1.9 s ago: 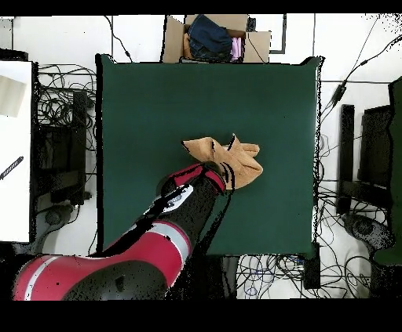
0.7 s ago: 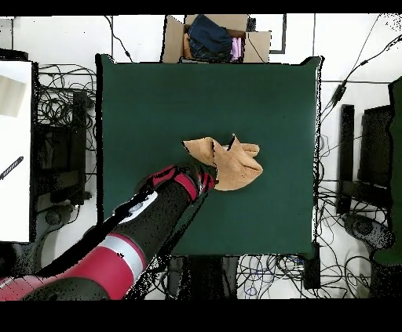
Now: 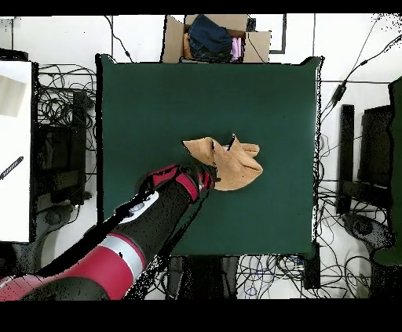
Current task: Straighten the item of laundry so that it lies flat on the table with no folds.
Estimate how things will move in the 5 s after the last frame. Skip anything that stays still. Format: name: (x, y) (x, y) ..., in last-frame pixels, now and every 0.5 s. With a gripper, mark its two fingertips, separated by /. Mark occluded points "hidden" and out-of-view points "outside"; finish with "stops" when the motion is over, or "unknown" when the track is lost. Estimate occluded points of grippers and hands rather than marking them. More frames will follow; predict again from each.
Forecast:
tan towel: (227, 162) (227, 162) (228, 161) (229, 159) (230, 158) (231, 156) (235, 153) (237, 151) (237, 149) stops
gripper: (213, 182)/(218, 179) (211, 182)/(220, 178) (213, 180)/(222, 176) (221, 172)/(230, 169) (222, 170)/(232, 166) (225, 168)/(234, 165) (230, 164)/(240, 161) (232, 161)/(243, 159) (232, 159)/(243, 157) (232, 157)/(243, 156) (231, 155)/(242, 153)

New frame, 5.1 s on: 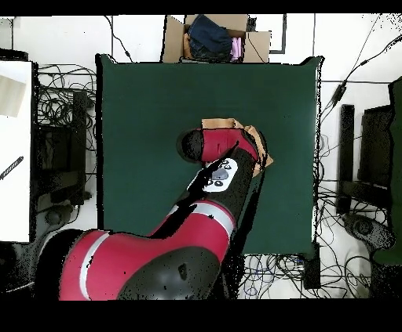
gripper: (229, 154)/(240, 153) (227, 150)/(238, 149) (228, 149)/(239, 148) (228, 148)/(239, 146) (228, 145)/(239, 143) (228, 140)/(239, 139) (230, 138)/(241, 137) (232, 138)/(244, 136) (232, 141)/(244, 140) (229, 146)/(240, 145) (226, 148)/(238, 147)

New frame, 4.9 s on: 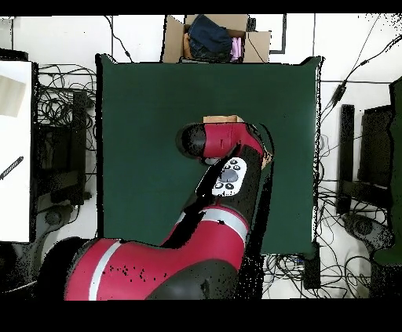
gripper: (228, 147)/(239, 145) (226, 149)/(238, 147) (226, 157)/(238, 155) (226, 164)/(237, 163) (226, 165)/(238, 164) (226, 166)/(237, 165) (228, 169)/(238, 165) (232, 167)/(241, 161) (236, 166)/(245, 160) (241, 166)/(249, 160) (249, 165)/(250, 164)

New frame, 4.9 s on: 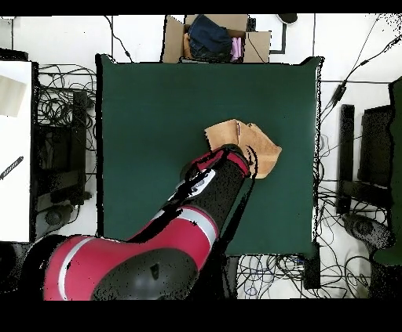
tan towel: (243, 148) (243, 148) (241, 147) (228, 151) (218, 157) (229, 166) (242, 169) (244, 171) (244, 178) (243, 183) (242, 185)
gripper: (249, 165)/(250, 164) (248, 164)/(249, 164) (242, 164)/(243, 164) (227, 166)/(228, 165) (225, 175)/(225, 174) (245, 183)/(246, 182) (246, 184)/(247, 184) (245, 188)/(246, 187) (245, 197)/(246, 197) (243, 201)/(244, 201) (241, 203)/(243, 203)

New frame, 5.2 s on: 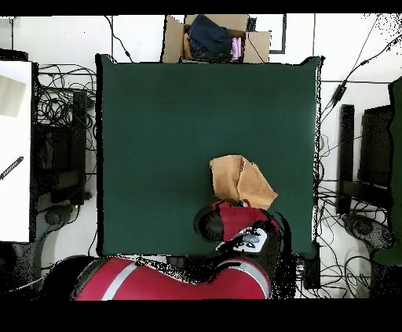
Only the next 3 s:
gripper: (242, 203)/(243, 203) (234, 205)/(245, 203) stops

